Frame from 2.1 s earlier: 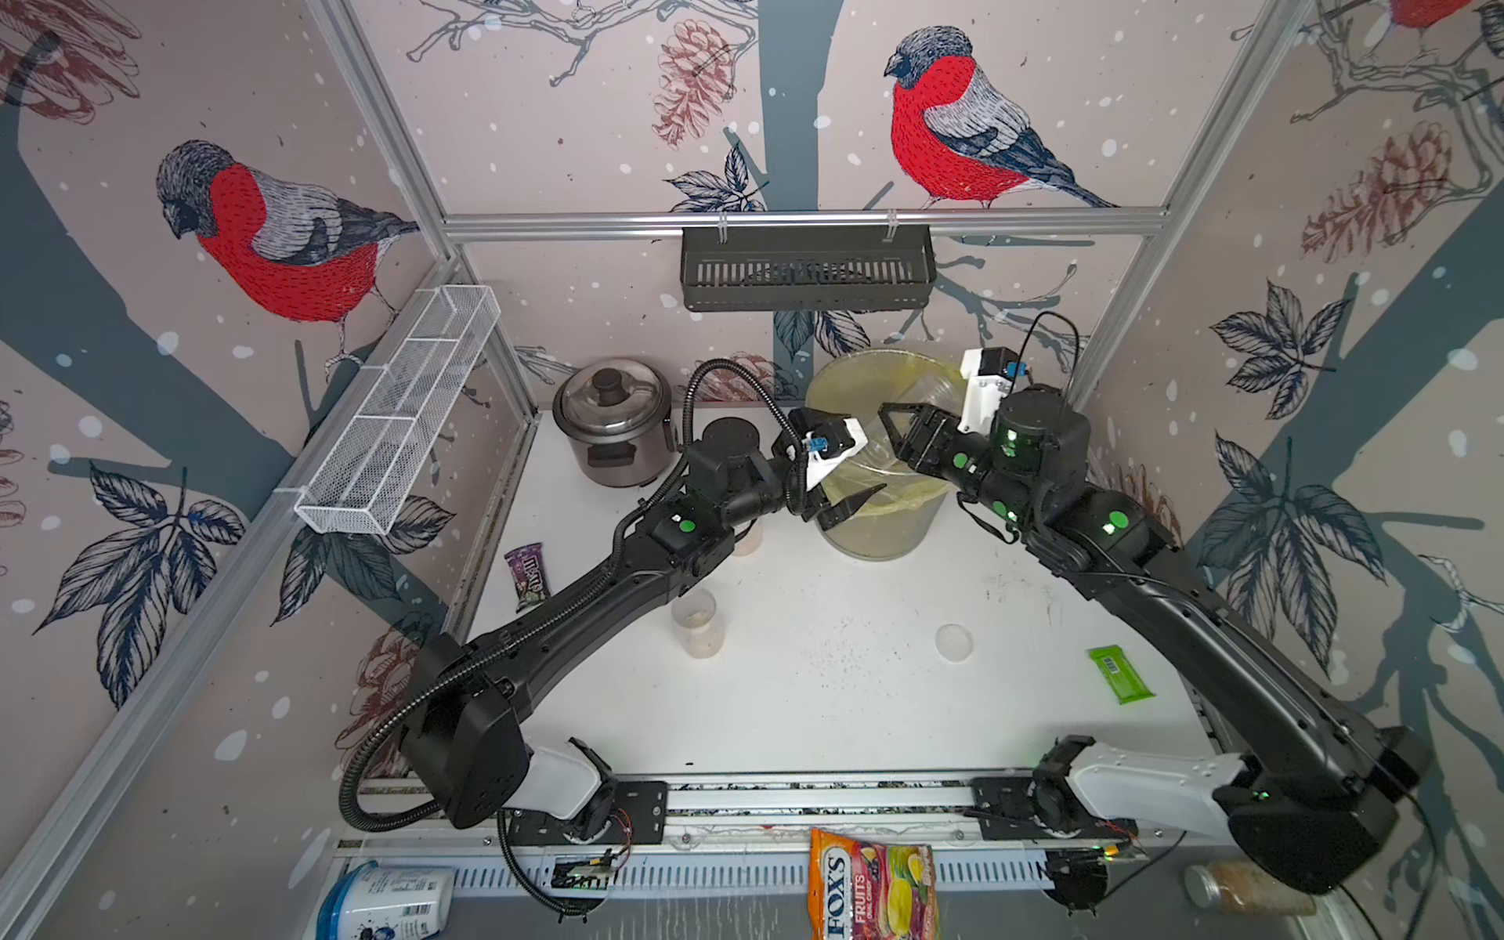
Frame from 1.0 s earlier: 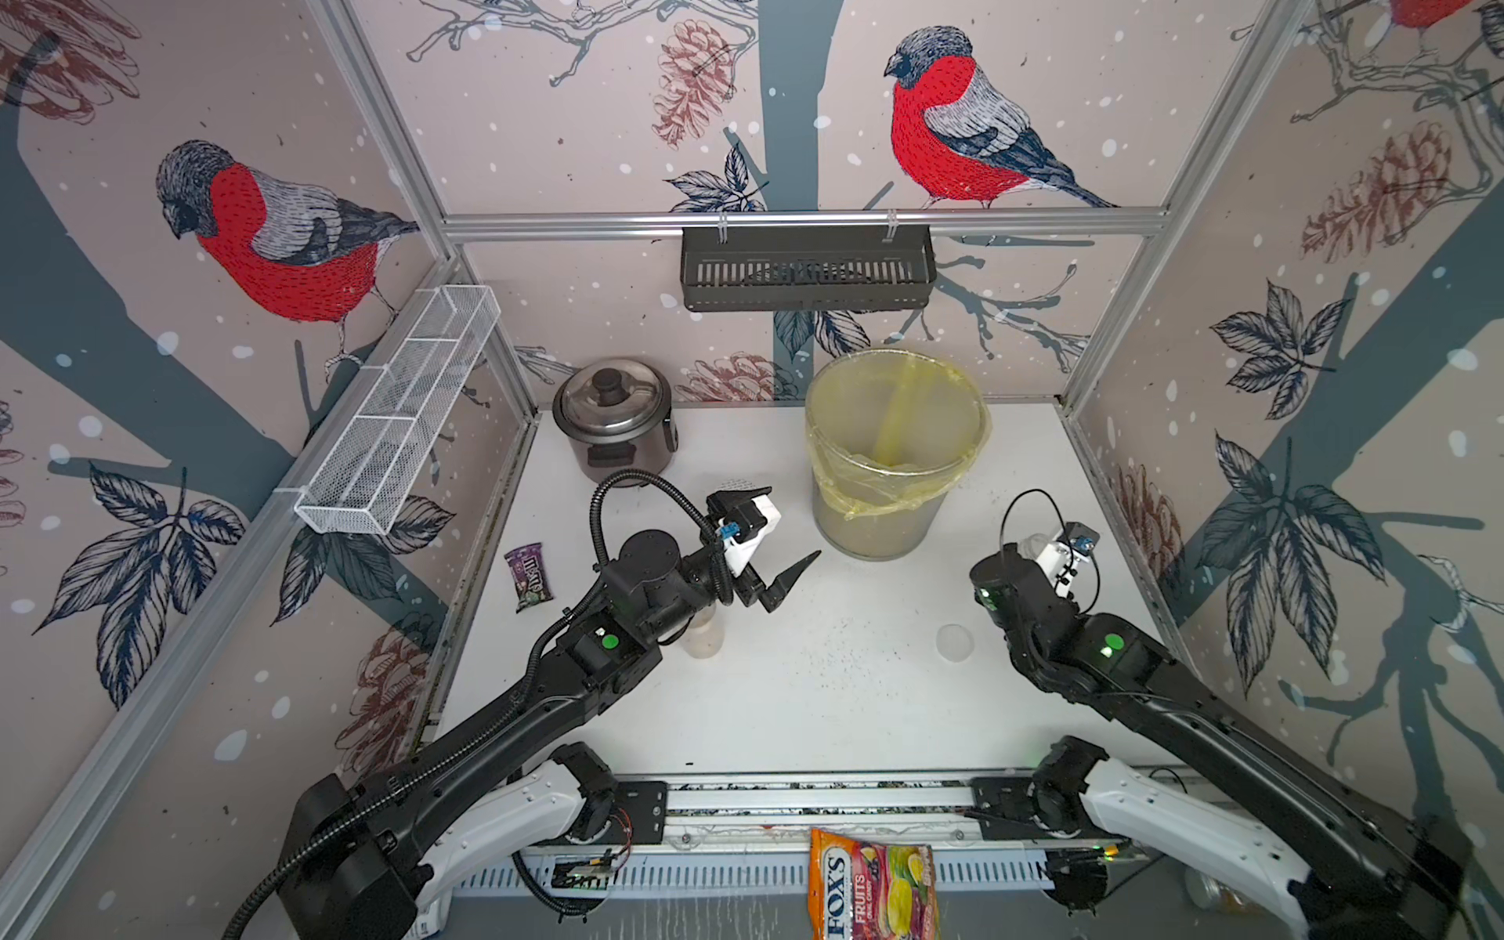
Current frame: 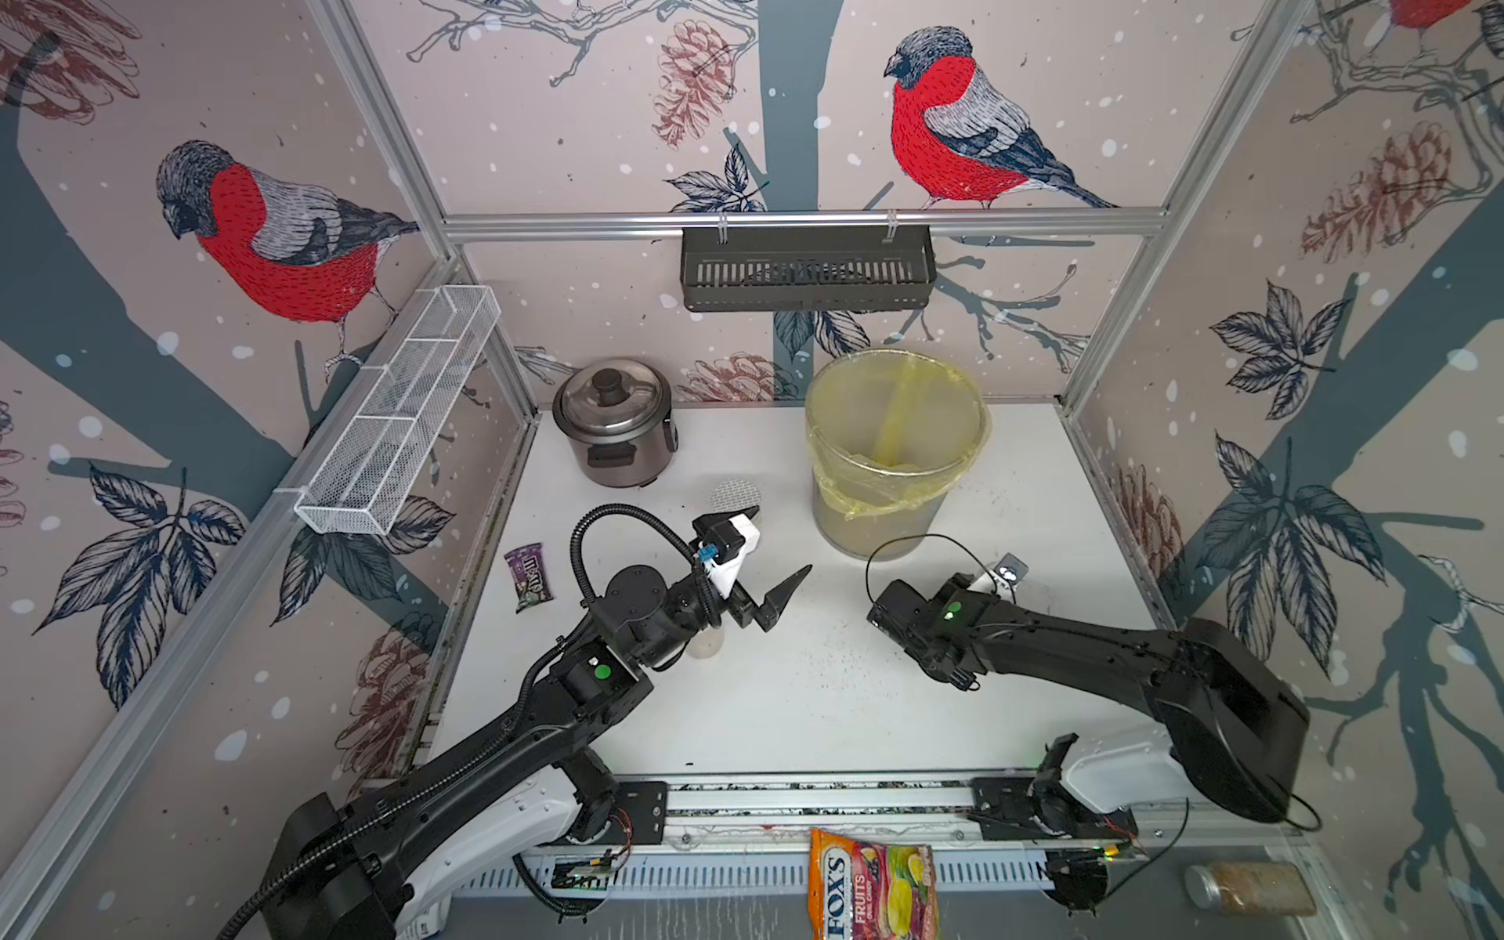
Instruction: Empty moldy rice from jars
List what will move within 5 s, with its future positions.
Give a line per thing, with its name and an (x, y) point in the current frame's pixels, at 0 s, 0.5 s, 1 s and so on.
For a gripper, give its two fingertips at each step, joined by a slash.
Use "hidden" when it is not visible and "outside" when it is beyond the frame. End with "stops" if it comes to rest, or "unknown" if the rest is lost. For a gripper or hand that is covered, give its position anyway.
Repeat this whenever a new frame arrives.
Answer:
robot's left gripper: (760, 509)/(810, 565) (756, 517)/(806, 572) (756, 518)/(805, 572) (758, 521)/(807, 574) (758, 521)/(808, 575) (759, 522)/(808, 575) (751, 517)/(803, 567) (730, 510)/(788, 545) (662, 526)/(728, 525) (600, 562)/(662, 538) (571, 587)/(627, 551)
robot's right gripper: (973, 579)/(1003, 603) (972, 577)/(1001, 601) (977, 584)/(1005, 608) (978, 583)/(1006, 606) (975, 584)/(1007, 610) (961, 574)/(1009, 612) (957, 563)/(1011, 604) (956, 553)/(1016, 594) (869, 570)/(938, 574) (804, 593)/(871, 578) (715, 654)/(773, 620)

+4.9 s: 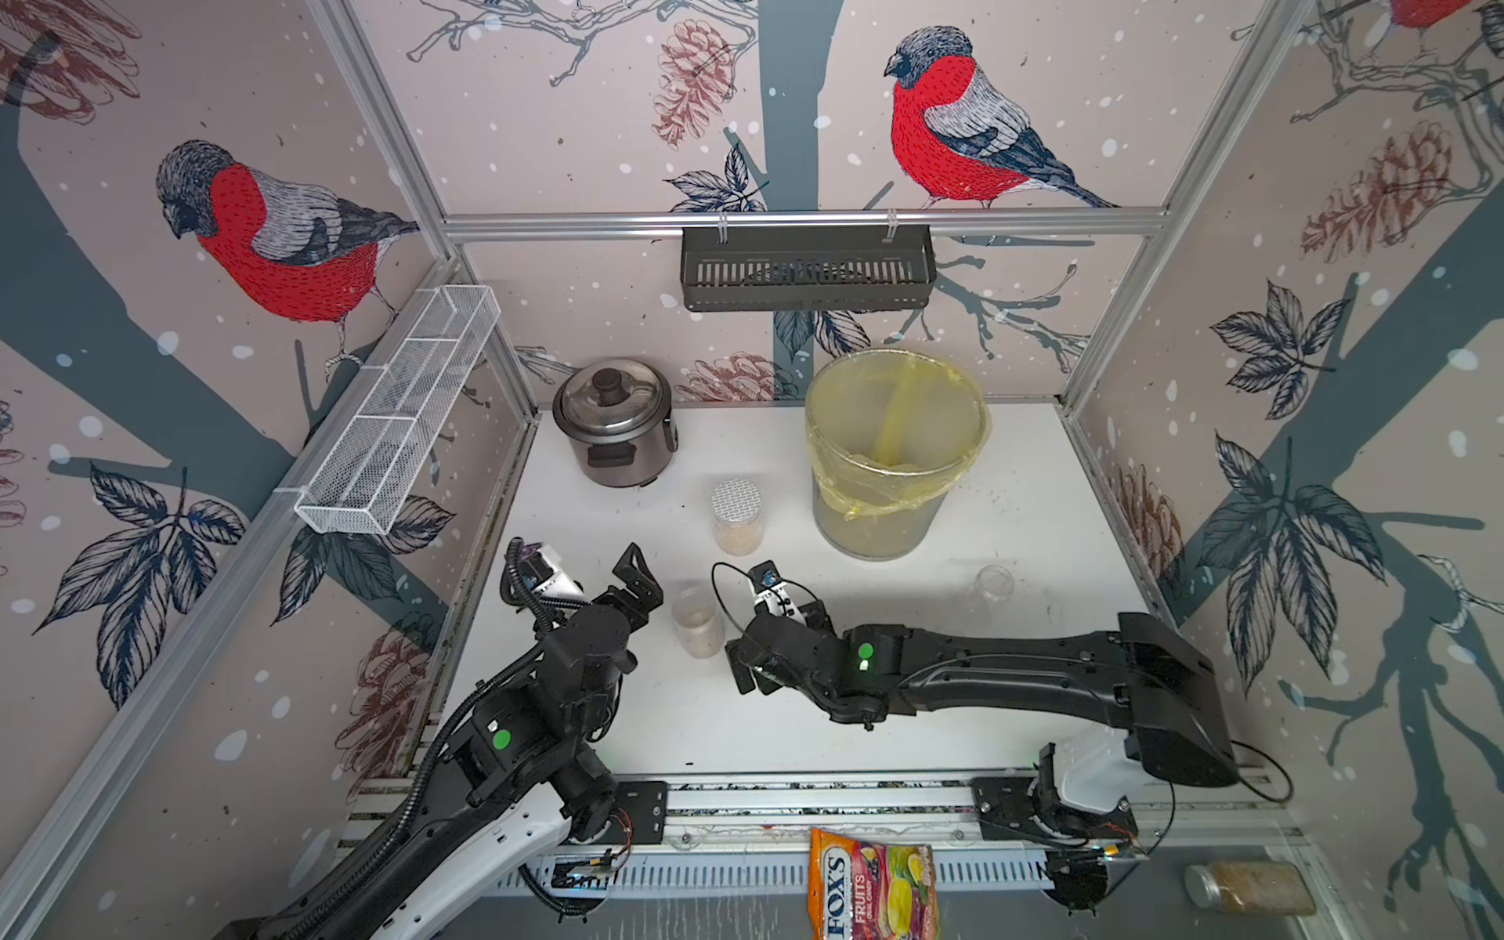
clear-lidded jar of rice: (698, 620) (698, 620) (698, 620) (698, 620) hidden (740, 602) (787, 590) (811, 581) (801, 577) stops
robot's left gripper: (580, 582)/(636, 547) (541, 612)/(592, 569) (526, 629)/(574, 581) (536, 625)/(586, 579) (553, 611)/(607, 574) (580, 595)/(638, 572) (655, 562)/(715, 572) (708, 553)/(762, 589) (736, 549)/(785, 595) (766, 558)/(808, 608) (781, 558)/(818, 608)
robot's right gripper: (730, 645)/(790, 615) (677, 652)/(733, 615) (670, 628)/(719, 598) (676, 614)/(718, 590) (683, 606)/(719, 587) (714, 580)/(754, 566) (794, 558)/(835, 550) (795, 559)/(834, 551) (781, 560)/(819, 550) stops

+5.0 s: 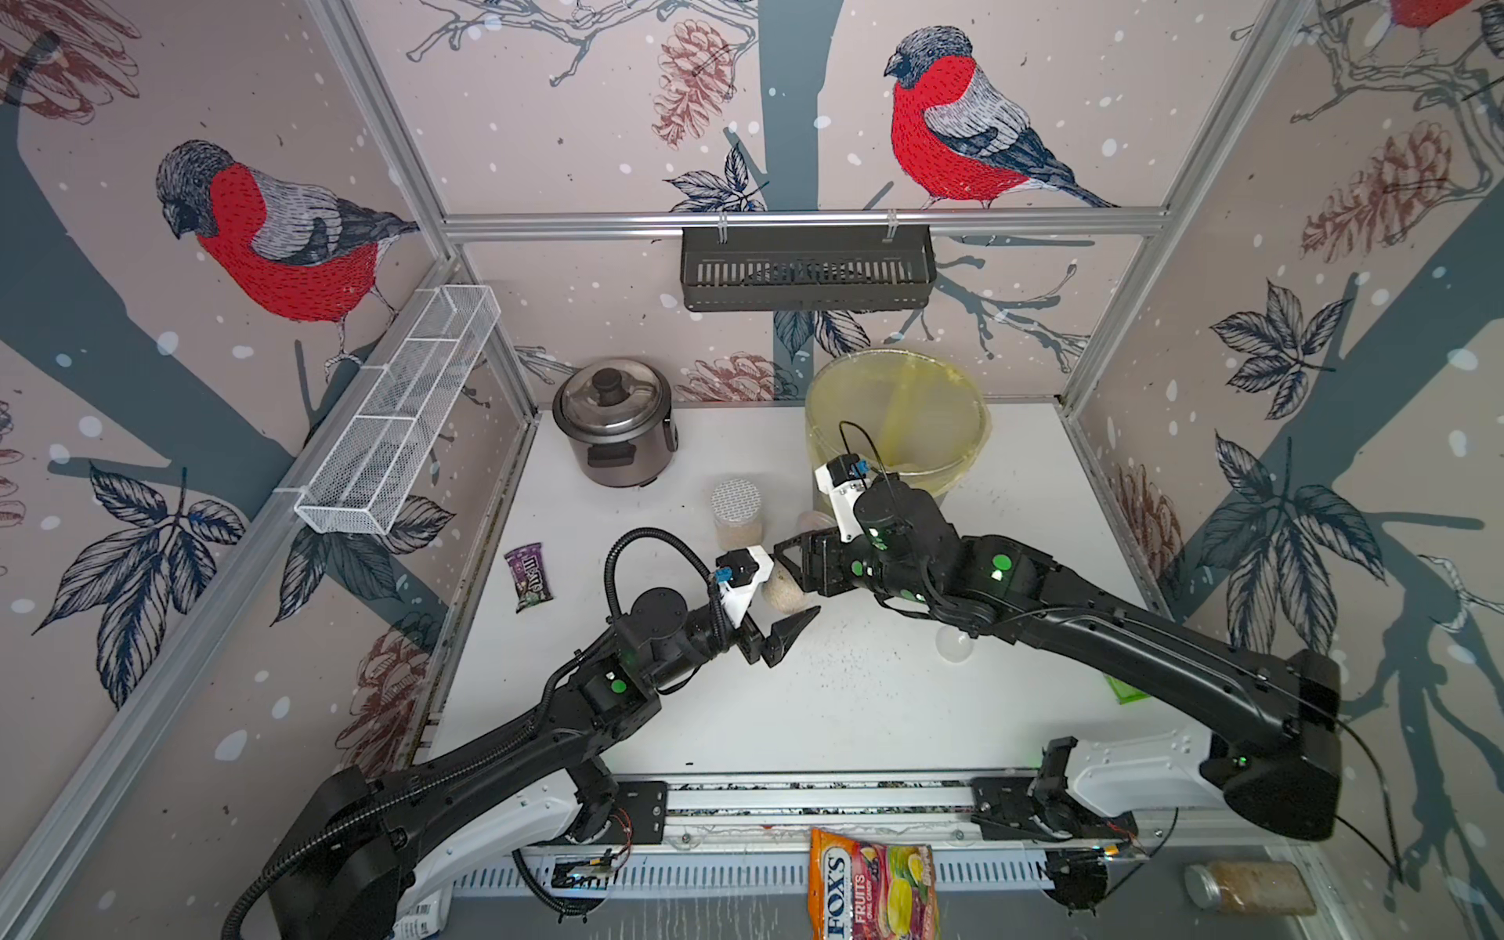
clear-lidded jar of rice: (790, 573) (790, 573) (791, 572) (796, 568) (807, 561) (817, 555) (822, 557) (821, 557) (817, 558) stops
robot's left gripper: (781, 558)/(818, 608) (788, 559)/(822, 604) (795, 563)/(820, 597) (785, 558)/(813, 593) (781, 544)/(812, 578) (801, 540)/(831, 576) (804, 540)/(833, 576) (804, 540)/(833, 577) (805, 544)/(834, 581) (801, 556)/(830, 593) (798, 562)/(826, 599)
robot's right gripper: (777, 550)/(814, 542) (777, 551)/(813, 542) (783, 553)/(819, 545) (791, 531)/(845, 526) (854, 483)/(904, 490) (830, 523)/(878, 534) (832, 529)/(881, 535) (840, 540)/(879, 542) (838, 540)/(872, 538) (825, 561)/(852, 536) (825, 580)/(839, 538)

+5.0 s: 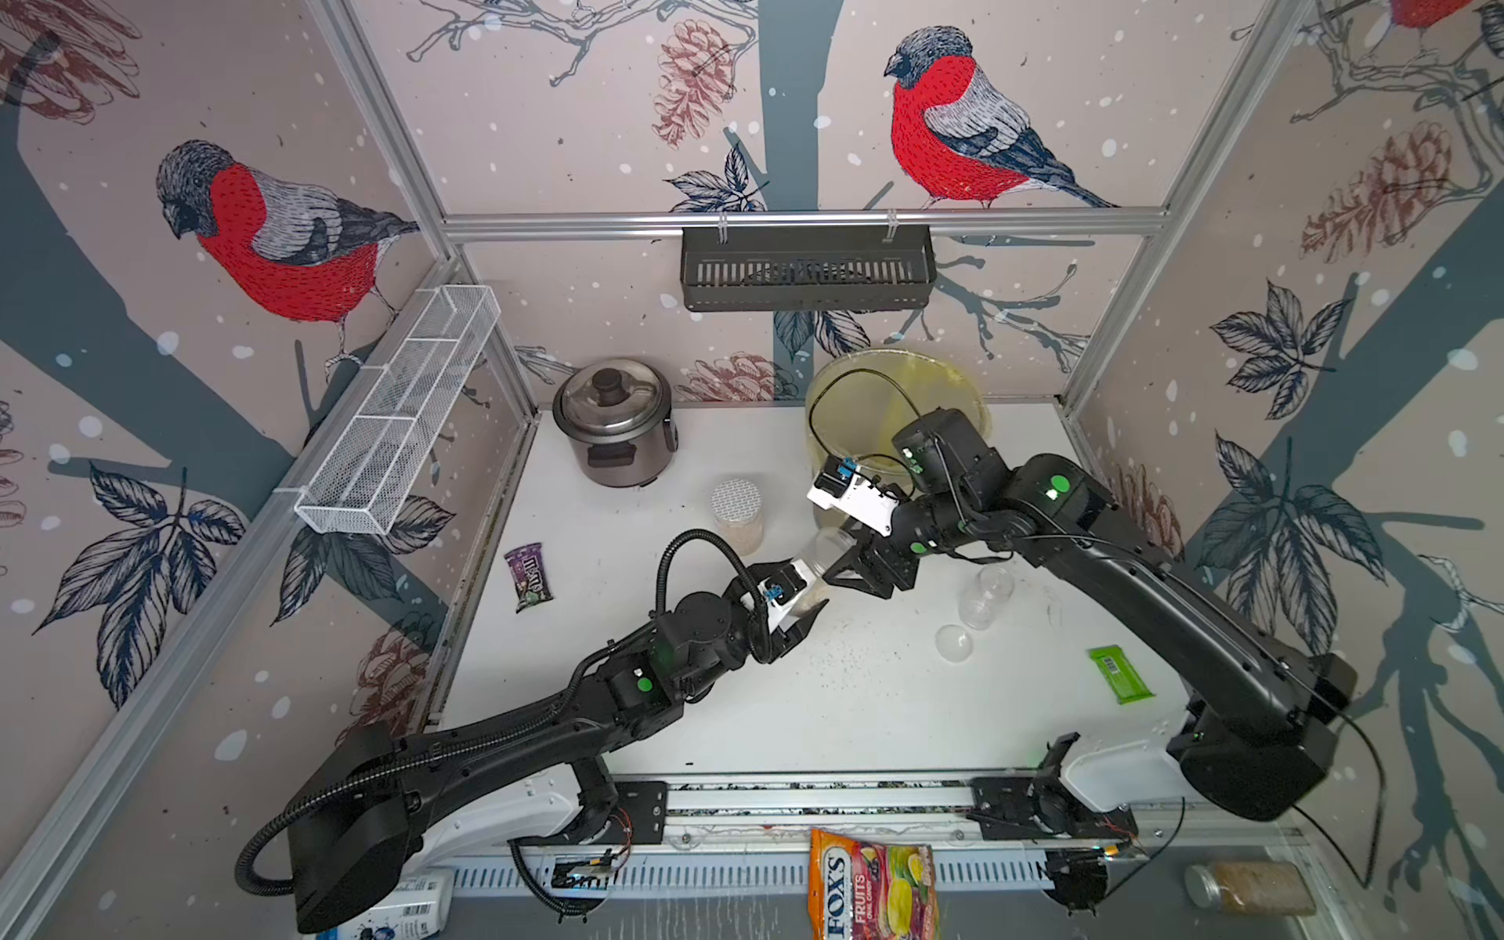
robot's right gripper: (825, 580)/(839, 538) (850, 568)/(873, 503) (878, 512)/(936, 507) (837, 530)/(896, 543) (816, 534)/(874, 554) (804, 533)/(858, 548) (803, 540)/(855, 551) (810, 536)/(855, 542) (806, 546)/(852, 550) (806, 550)/(843, 545) (793, 565)/(822, 536)

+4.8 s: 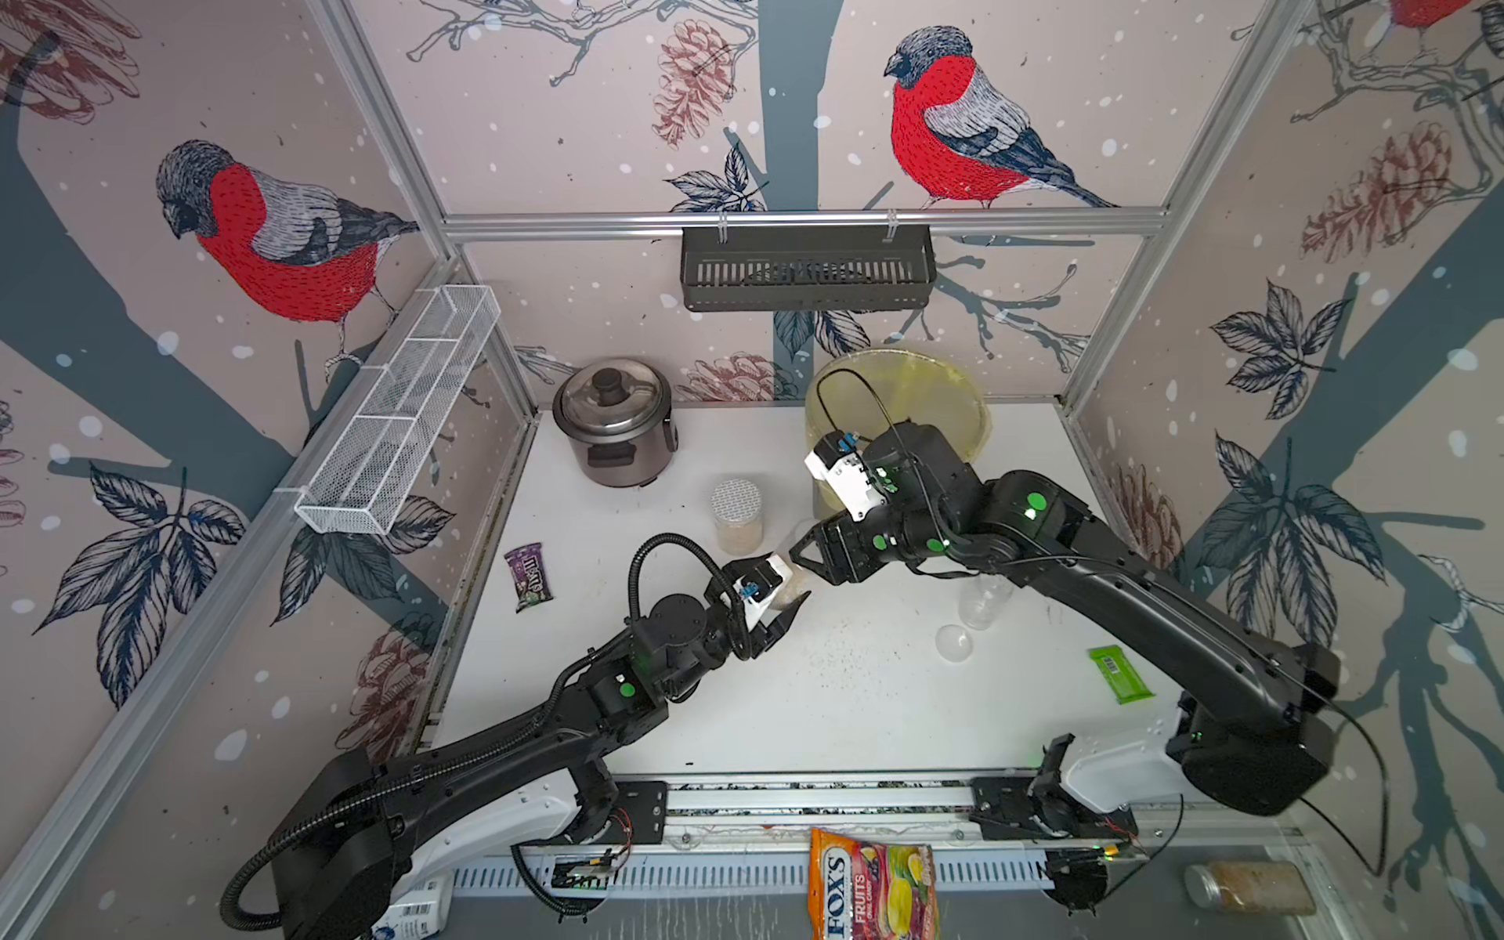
robot's right gripper: (793, 557)/(826, 537) (798, 572)/(819, 535) (803, 576)/(817, 533) (817, 568)/(844, 503) (808, 554)/(869, 530) (799, 522)/(863, 528) (785, 534)/(845, 540) (785, 547)/(834, 549) (789, 542)/(831, 539) (797, 559)/(829, 539) (807, 568)/(828, 532)

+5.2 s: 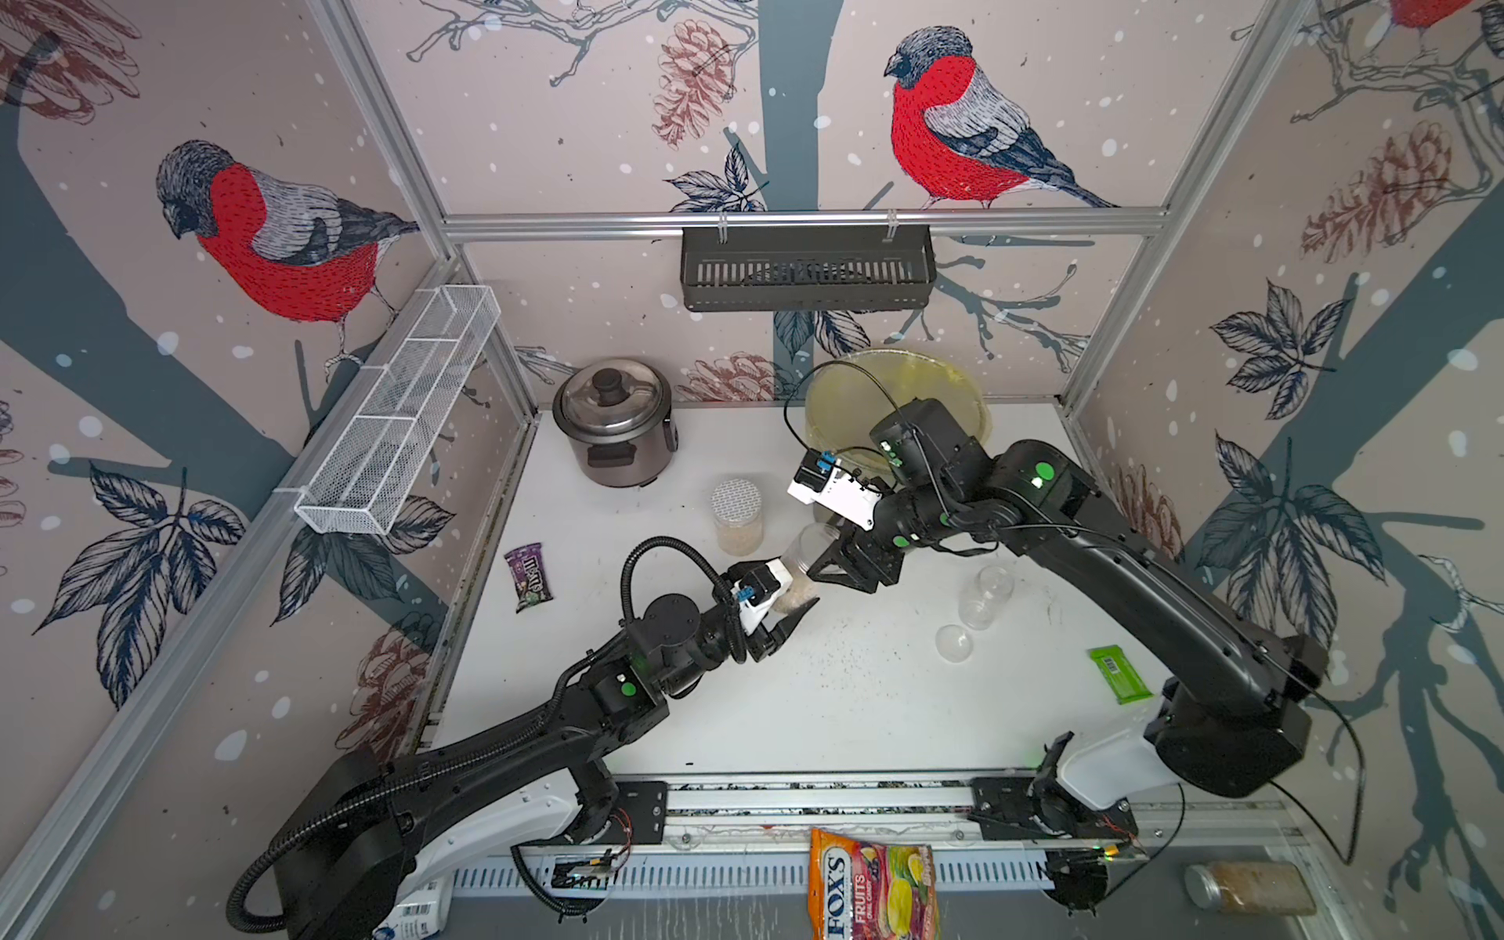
robot's right gripper: (812, 573)/(827, 532) (814, 577)/(825, 533) (814, 576)/(827, 525) (825, 571)/(845, 499) (865, 499)/(909, 474) (814, 510)/(868, 521) (804, 537)/(862, 550) (794, 534)/(844, 542) (797, 540)/(841, 545) (800, 545)/(839, 542) (808, 549)/(839, 530)

